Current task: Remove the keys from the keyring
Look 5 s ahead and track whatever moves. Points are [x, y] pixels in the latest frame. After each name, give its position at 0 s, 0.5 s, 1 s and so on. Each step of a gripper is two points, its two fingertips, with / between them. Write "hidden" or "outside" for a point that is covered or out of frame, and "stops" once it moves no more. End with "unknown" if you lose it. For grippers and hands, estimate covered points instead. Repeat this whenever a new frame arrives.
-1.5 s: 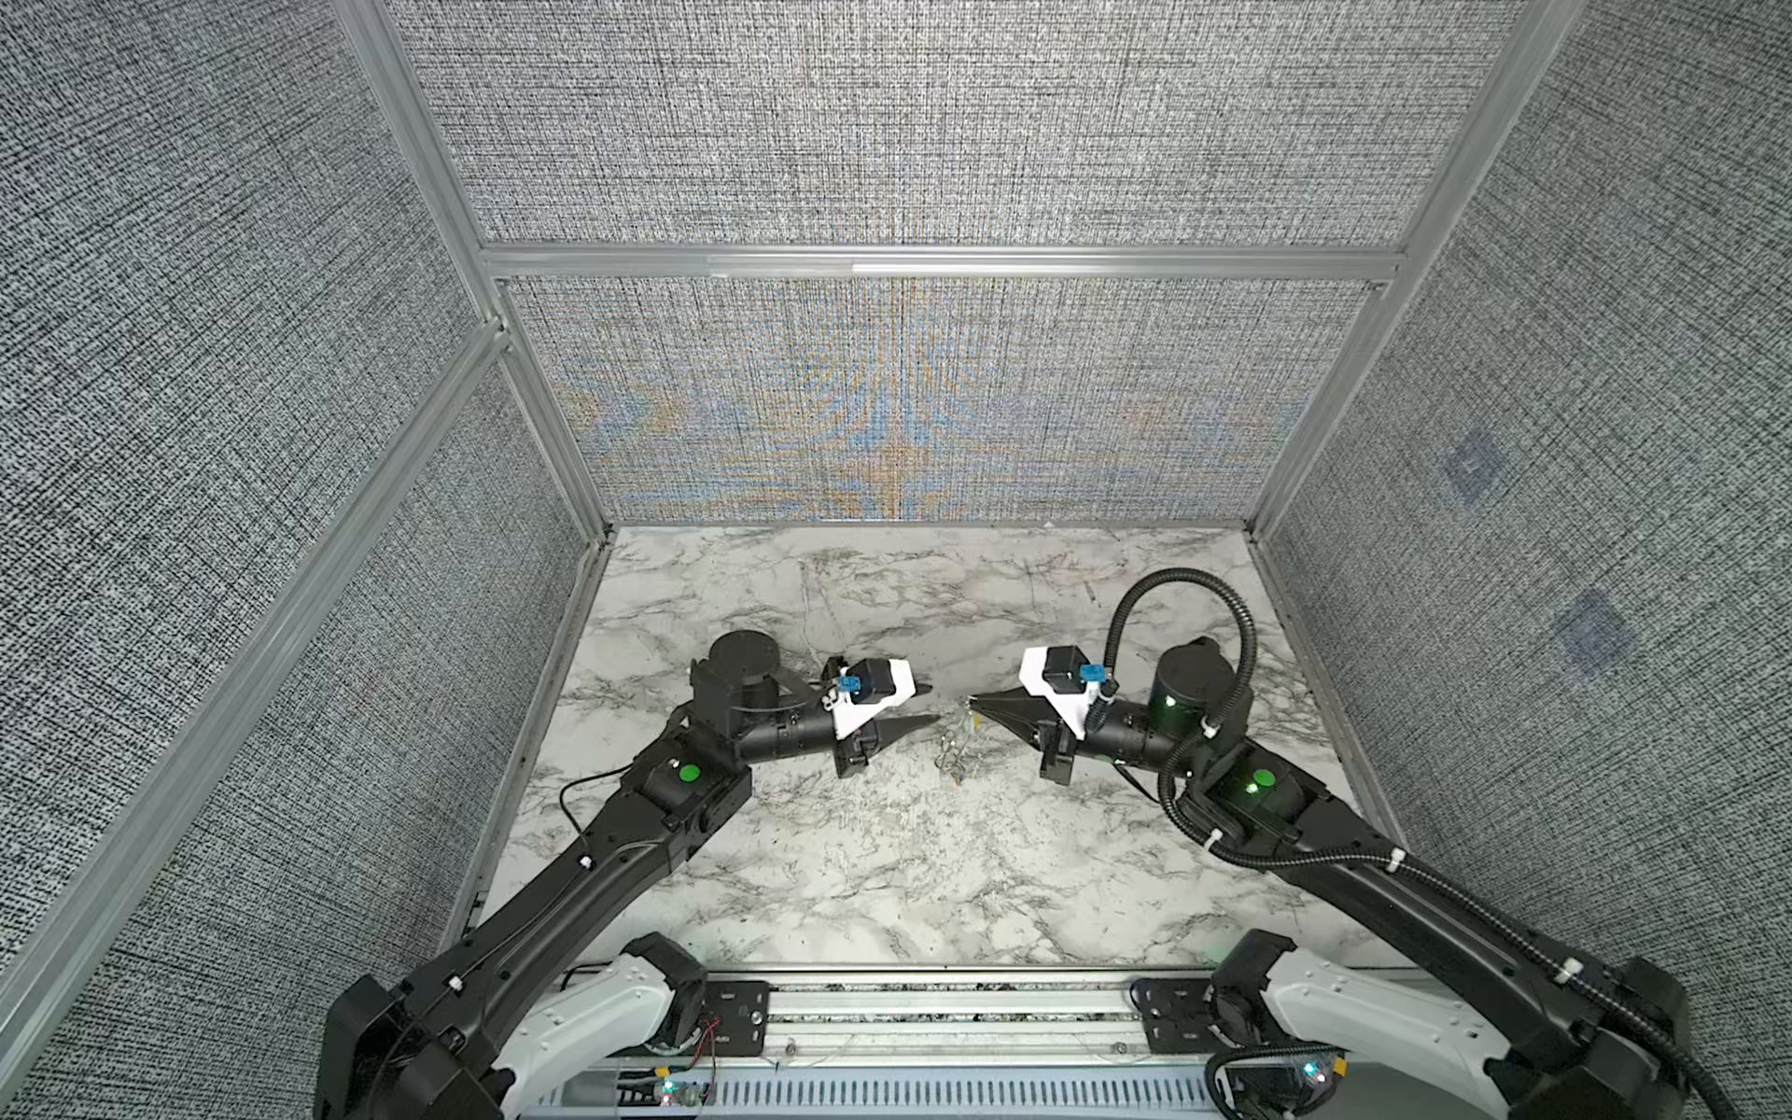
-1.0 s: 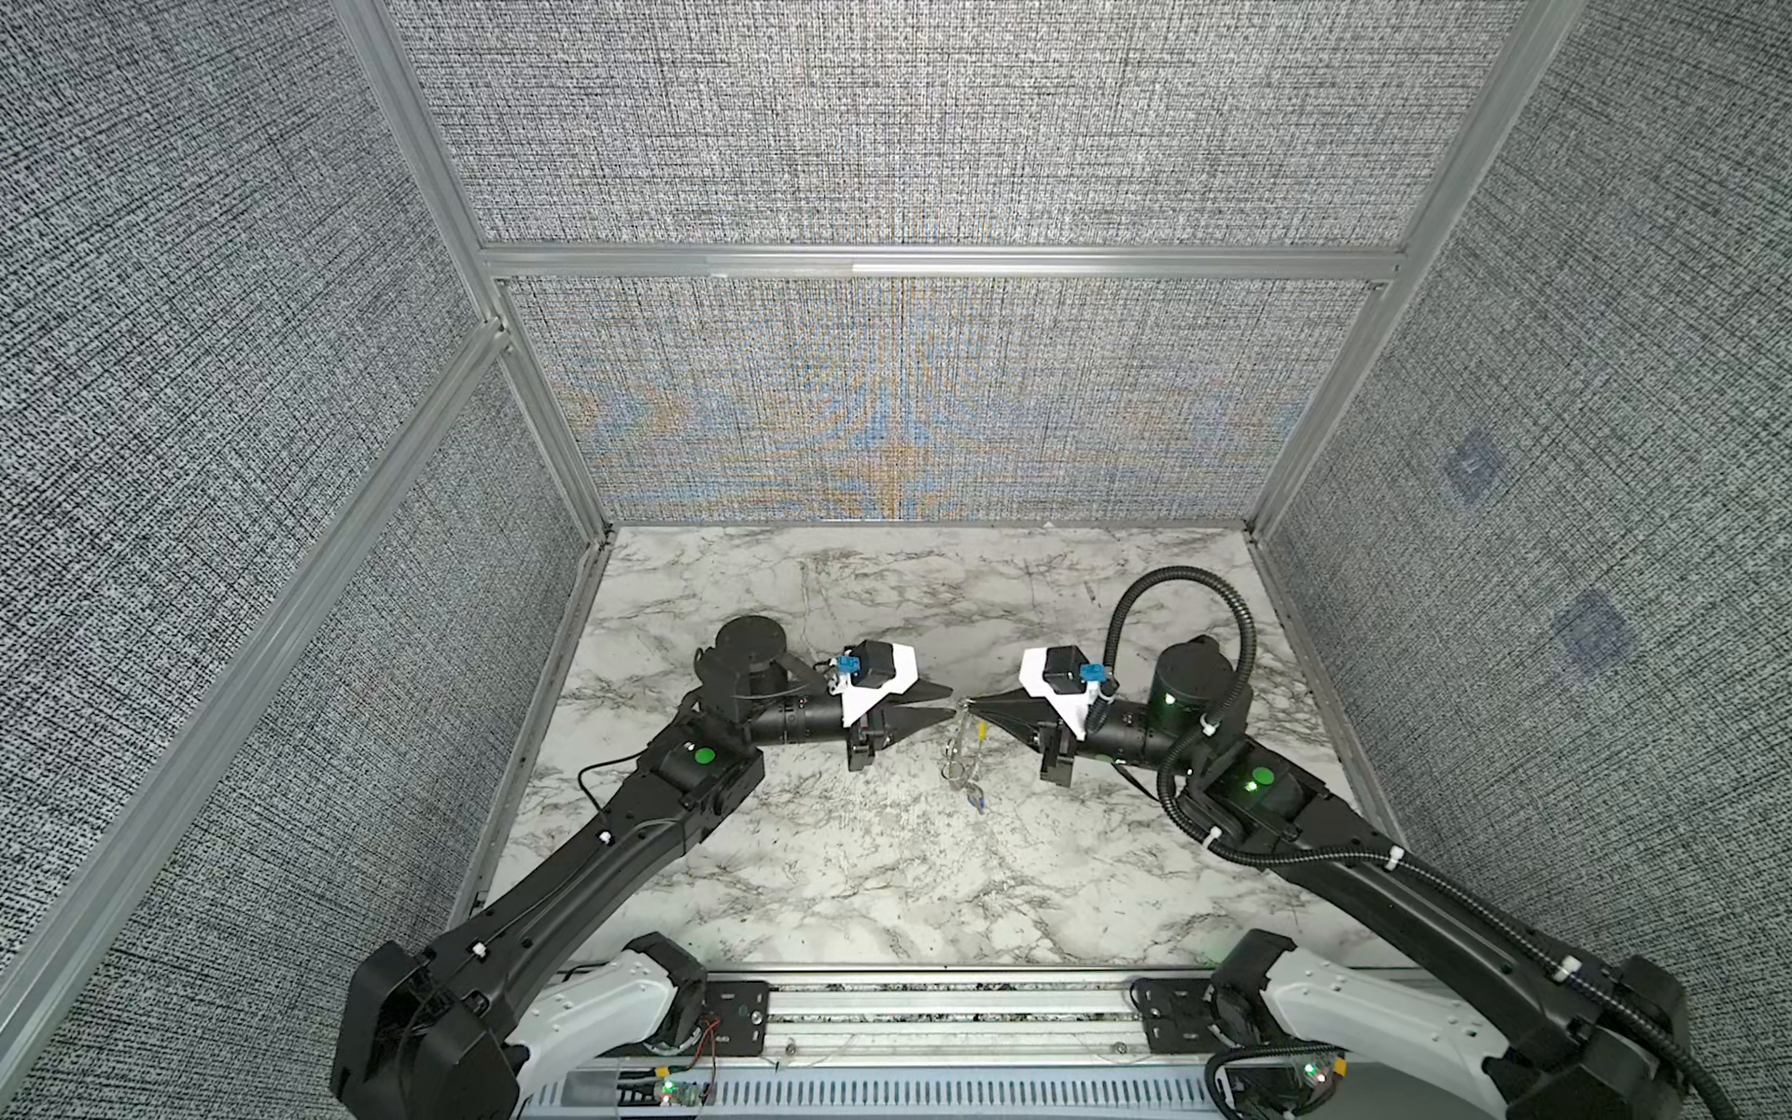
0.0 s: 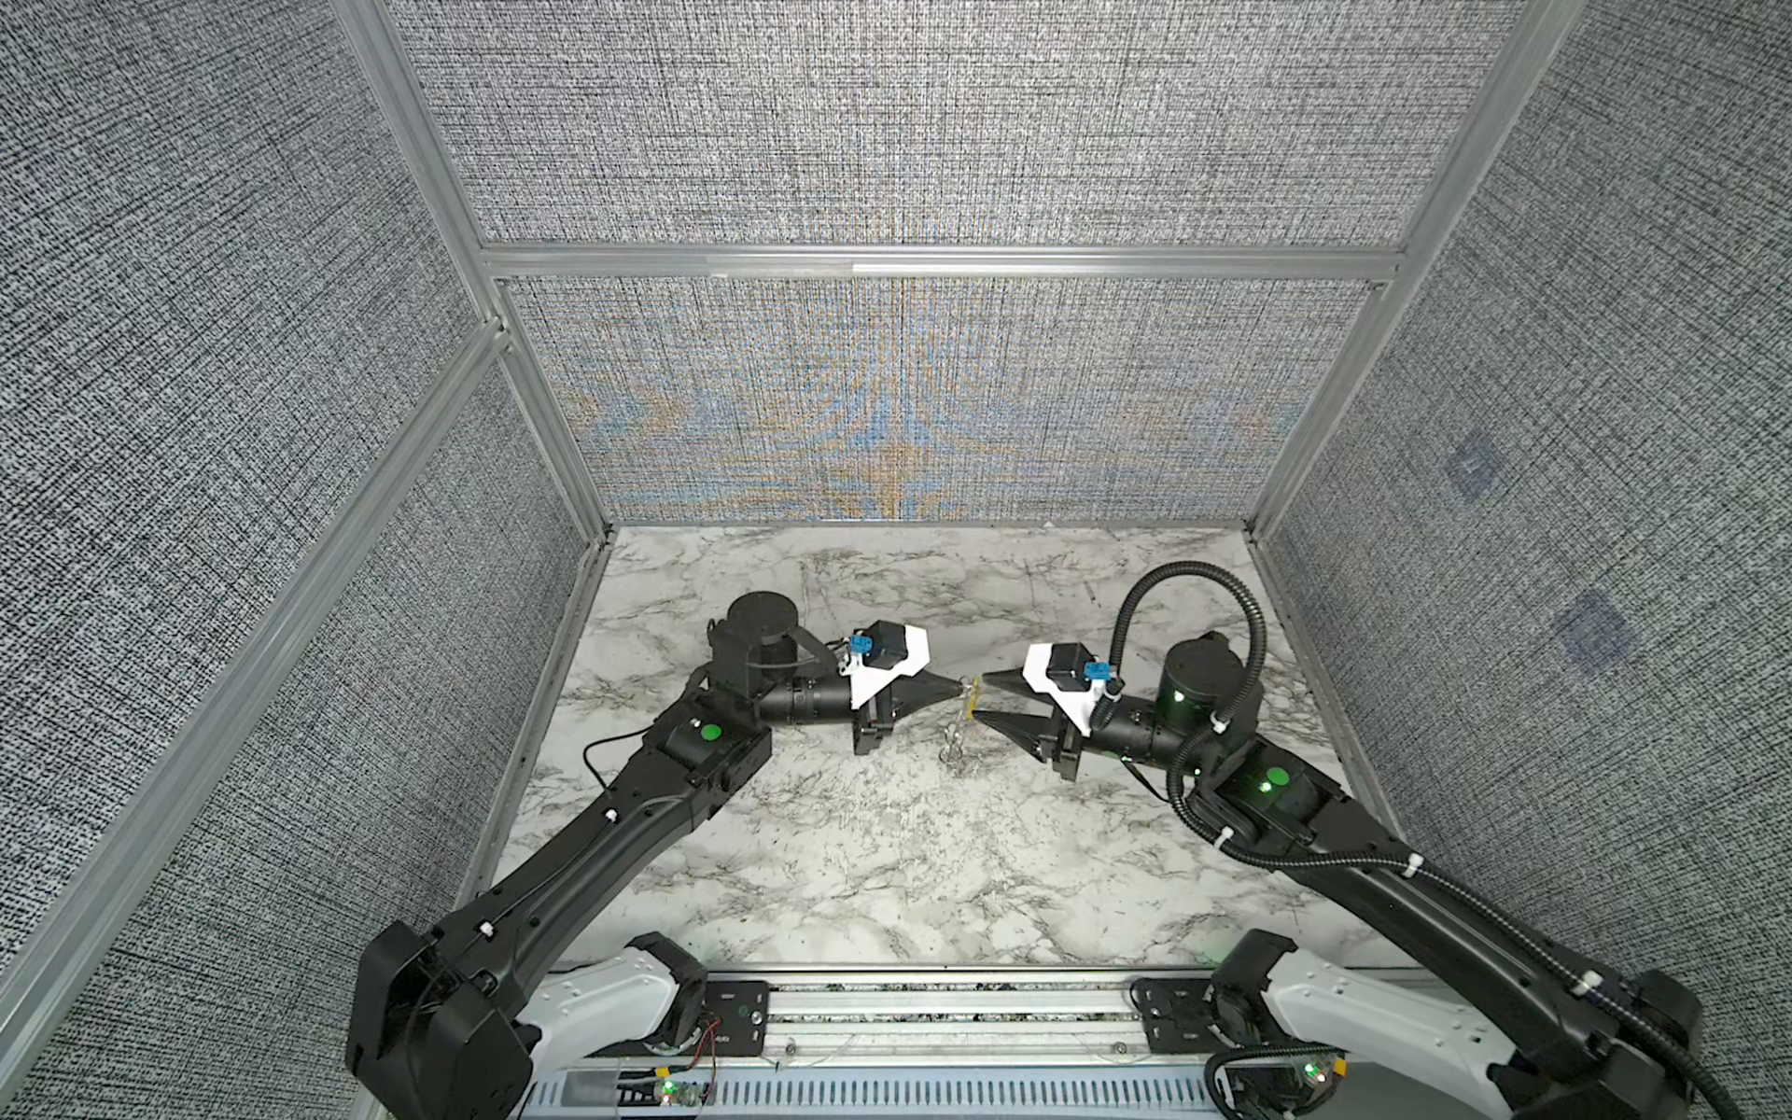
right gripper: [983, 675]/[974, 714] [983, 668]/[976, 699] [983, 662]/[977, 683] [976, 669]/[972, 682] [972, 679]/[970, 687] [968, 685]/[968, 691] [967, 684]/[967, 689] stops

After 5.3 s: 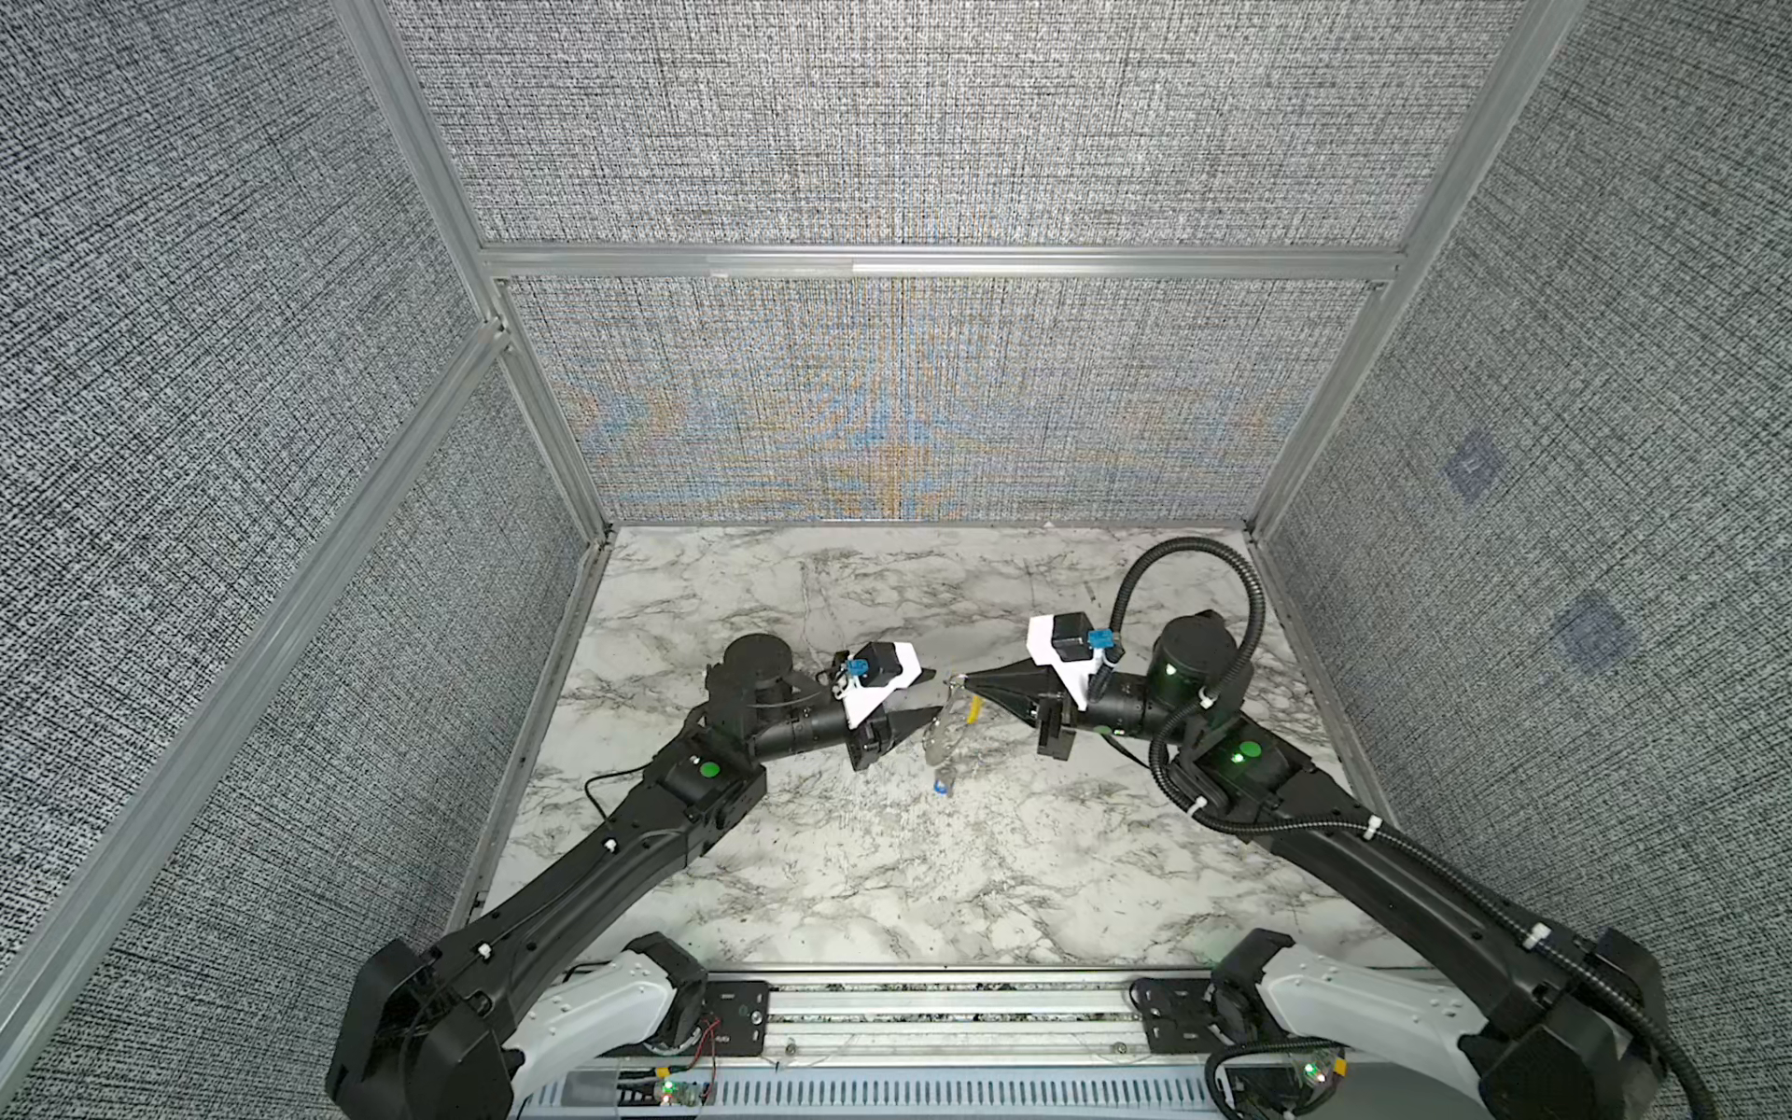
left gripper: [935, 672]/[944, 708] [942, 680]/[950, 717] [947, 679]/[958, 712] [948, 666]/[957, 679] [946, 662]/[955, 674] [944, 657]/[956, 674] [922, 652]/[938, 676] [927, 653]/[936, 680] [941, 663]/[945, 682] stops

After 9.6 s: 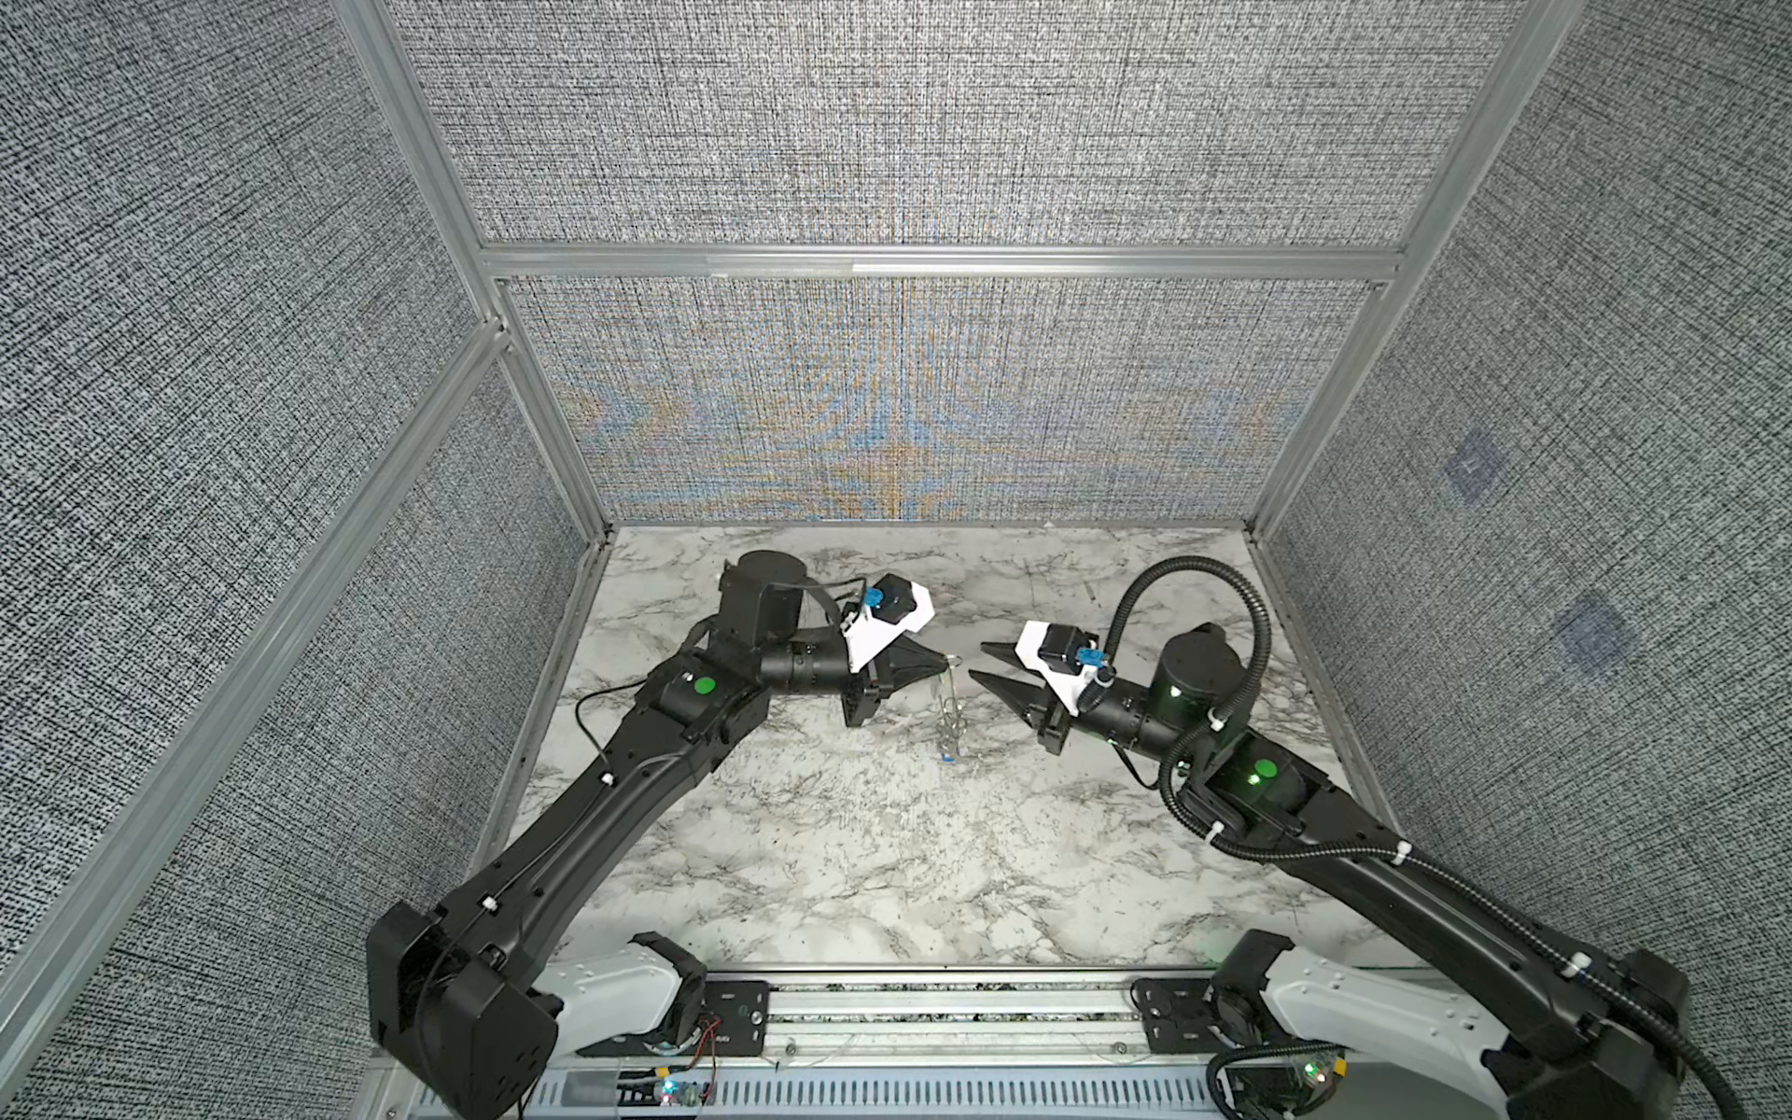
left gripper: [949, 658]/[949, 664] [951, 666]/[951, 671] [953, 673]/[953, 679] [953, 679]/[953, 687] [948, 679]/[951, 697] [942, 677]/[948, 705] [919, 664]/[931, 698] [925, 665]/[942, 702] [932, 659]/[947, 693] [942, 653]/[952, 674] [947, 656]/[955, 670]
right gripper: [980, 644]/[969, 672] [974, 653]/[963, 676] [967, 661]/[958, 681] [961, 672]/[955, 685] [958, 677]/[955, 686] [955, 681]/[955, 686] [955, 683]/[955, 688] [952, 676]/[952, 682] [955, 669]/[955, 674] stops

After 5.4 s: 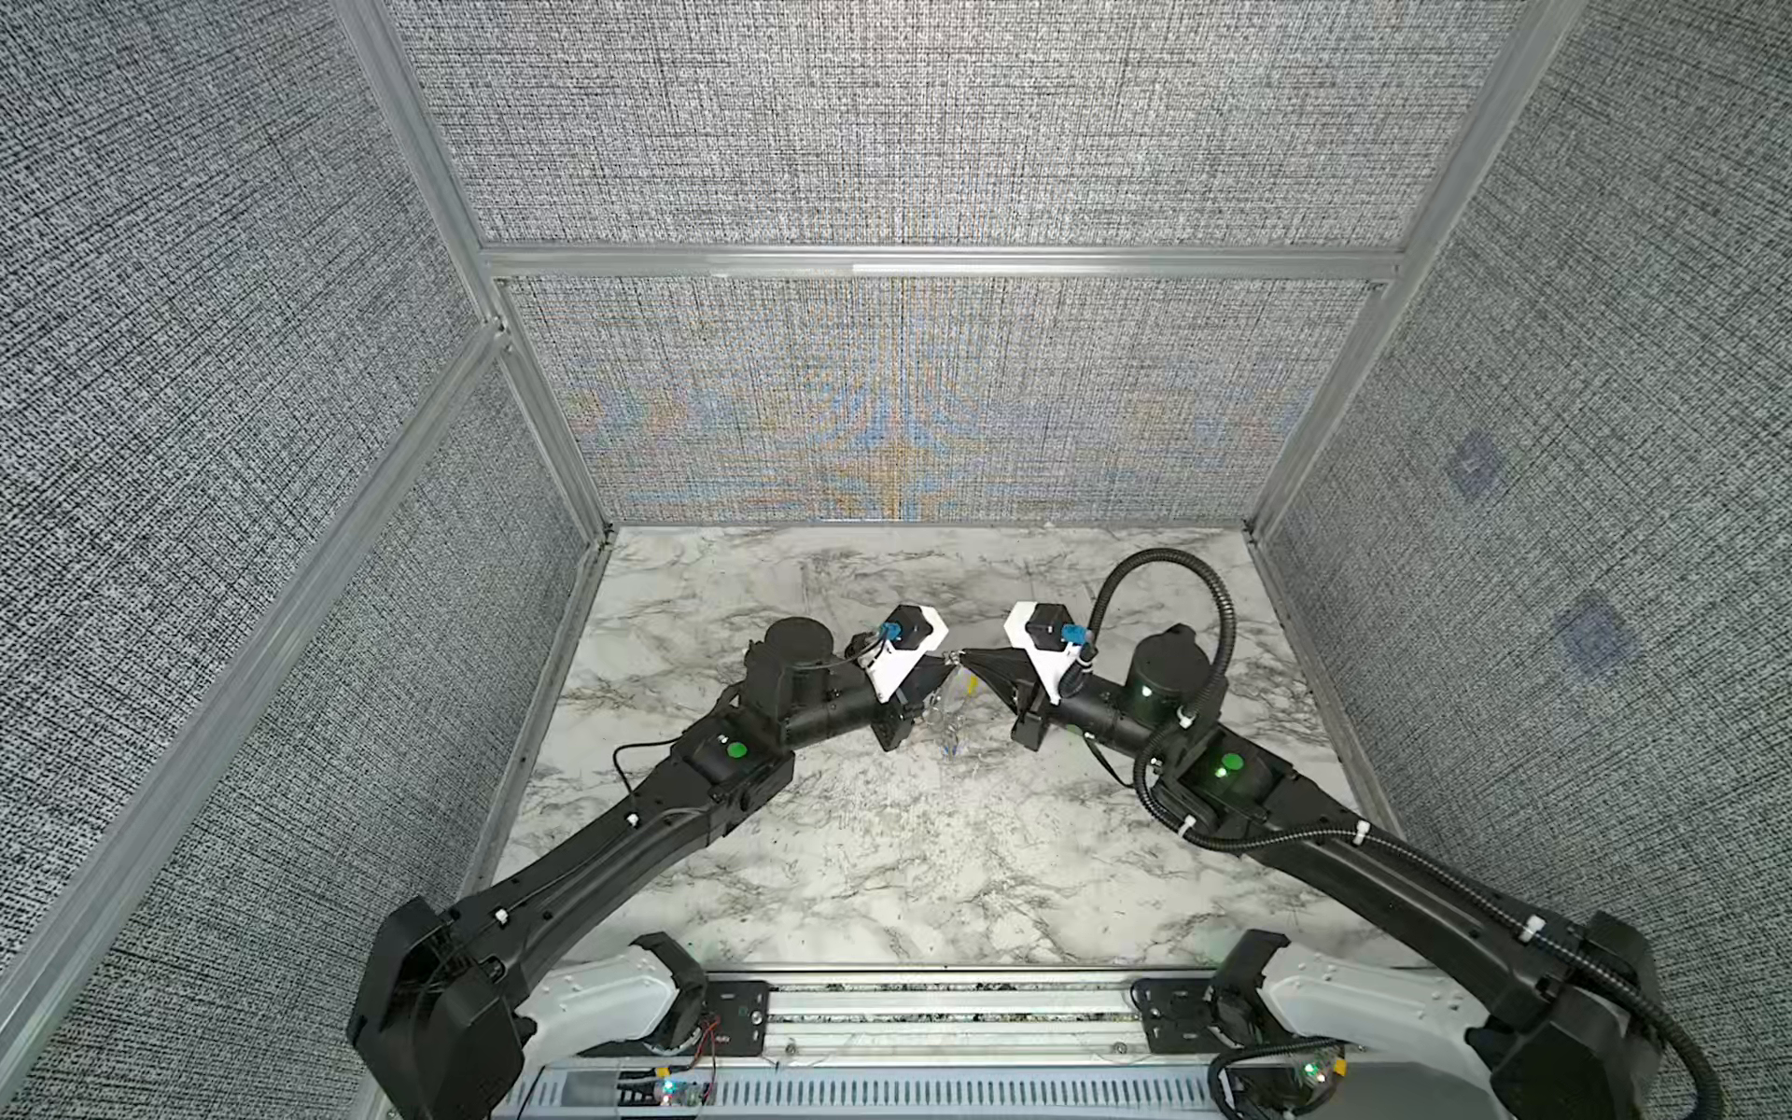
metal keyring with yellow and blue keys: [946, 706] [970, 691] [983, 689] [968, 693] [951, 701] [959, 703] [950, 696] [950, 706] [952, 720] stops

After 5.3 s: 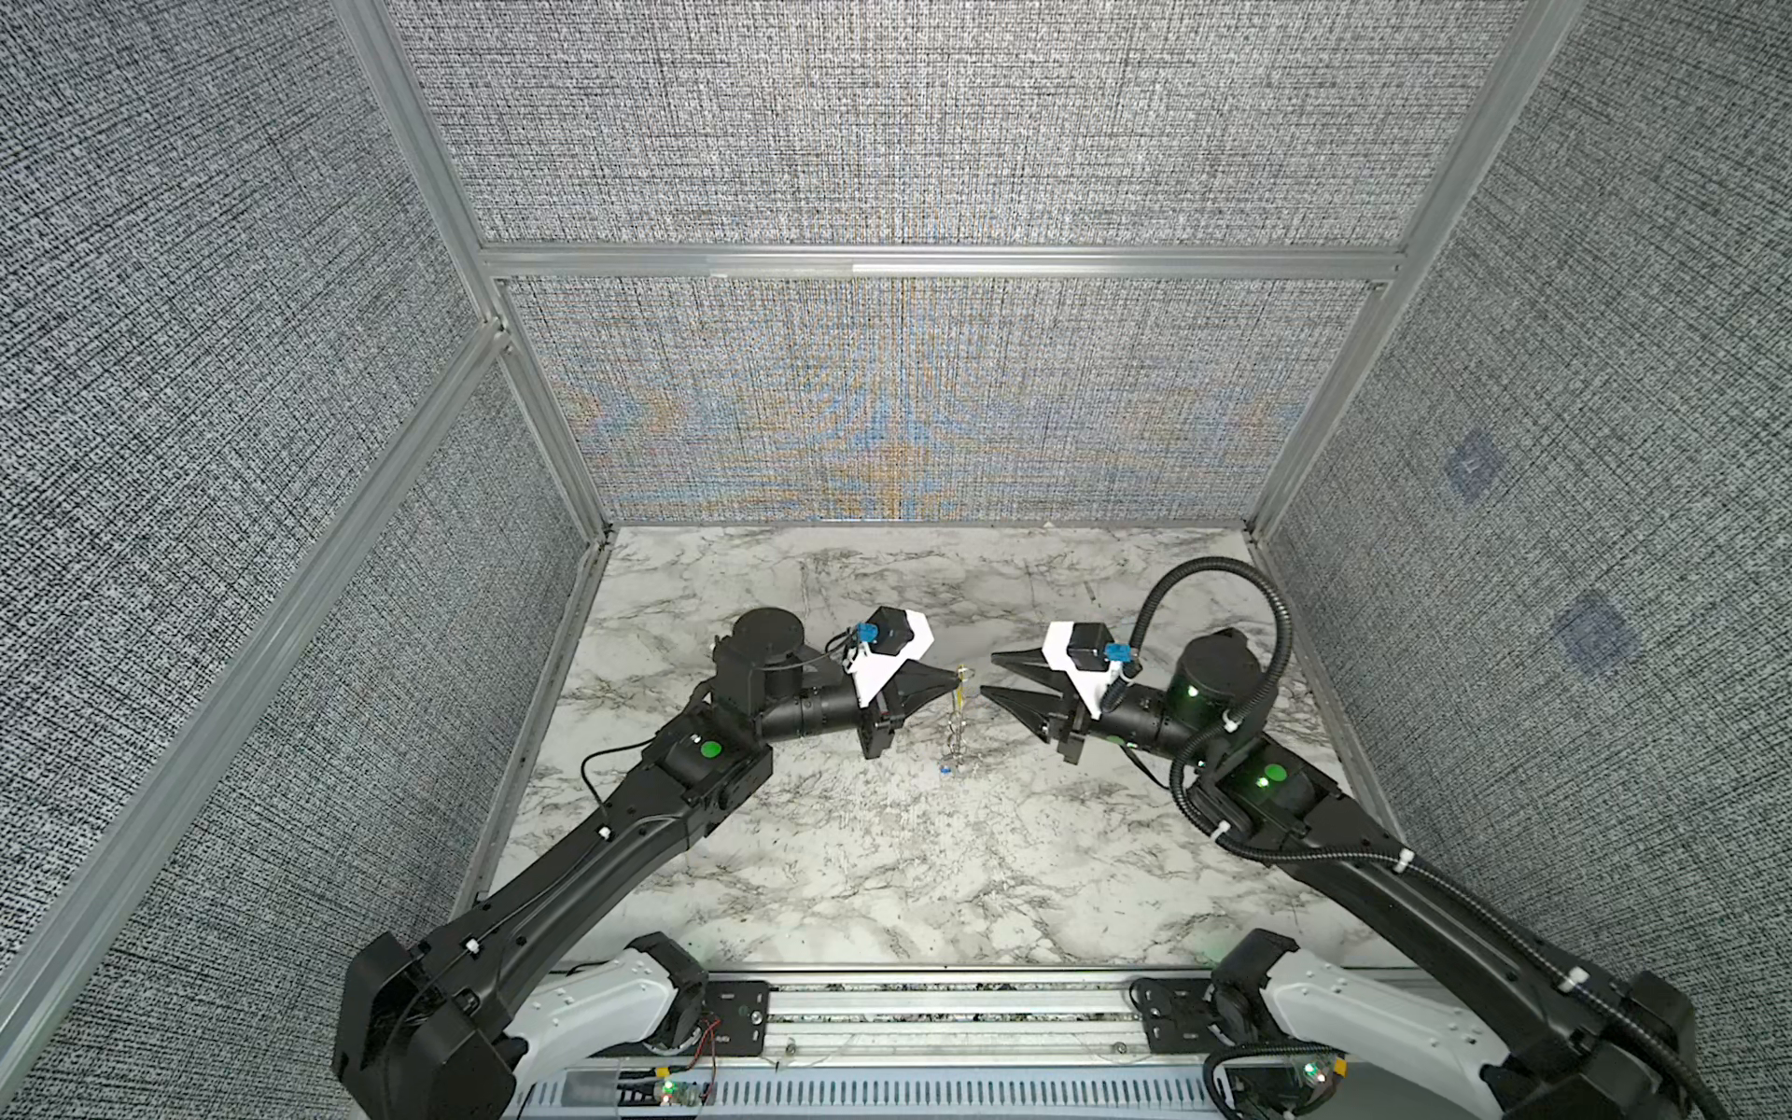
left gripper: [960, 675]/[960, 680] [952, 669]/[952, 678] [946, 675]/[946, 683] [946, 677]/[946, 686] [948, 678]/[948, 686] [949, 678]/[949, 686] [944, 671]/[949, 691] [935, 664]/[944, 694] [917, 666]/[934, 698] [923, 665]/[942, 699] [932, 664]/[952, 700]
right gripper: [991, 655]/[980, 689] [1002, 647]/[986, 683] [980, 666]/[969, 689] [968, 666]/[959, 684] stops

